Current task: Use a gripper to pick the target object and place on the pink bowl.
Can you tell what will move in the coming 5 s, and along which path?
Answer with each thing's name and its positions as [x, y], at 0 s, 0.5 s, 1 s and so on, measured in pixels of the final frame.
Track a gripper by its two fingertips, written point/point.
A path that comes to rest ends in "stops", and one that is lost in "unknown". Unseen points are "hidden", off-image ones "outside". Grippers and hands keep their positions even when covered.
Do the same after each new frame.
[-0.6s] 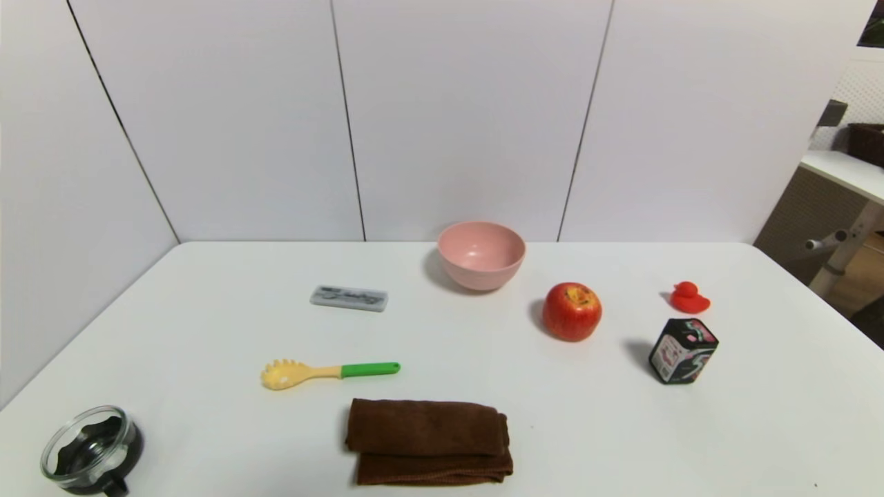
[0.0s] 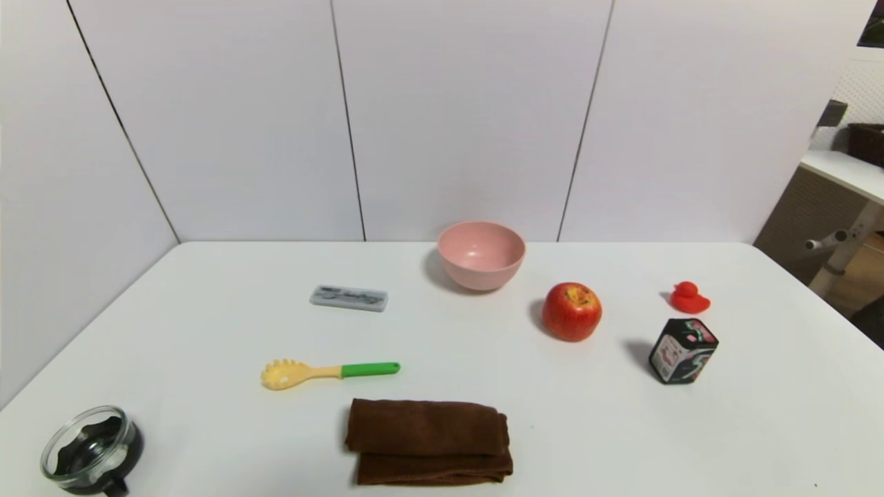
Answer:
brown folded towel: [430, 442] [430, 442] [430, 442] [430, 442] [430, 442] [430, 442] [430, 442] [430, 442] [428, 439] [427, 434] [426, 420]
robot's right gripper: outside [839, 444]/outside [661, 405]/[710, 332] [522, 416]/[570, 349] [458, 420]/[506, 353] [402, 442]/[448, 362] [407, 479]/[442, 386] [415, 488]/[446, 394] [421, 494]/[448, 403] [425, 486]/[449, 398] [443, 445]/[453, 408]

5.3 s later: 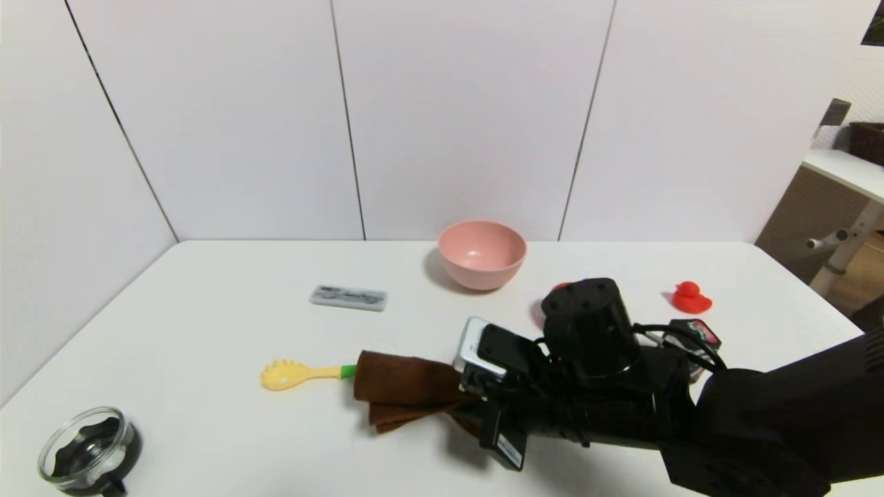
brown folded towel: [428, 392] [447, 276] [475, 191] [475, 204] [475, 218] [474, 231] stops
robot's right gripper: [444, 404]/[449, 387] [461, 295]/[469, 283] [483, 209]/[491, 201] [485, 220]/[492, 213] [479, 227]/[485, 220] [470, 235]/[492, 211] [471, 232]/[500, 202] [540, 201]/[580, 169] [714, 277]/[767, 226] [872, 421]/outside outside

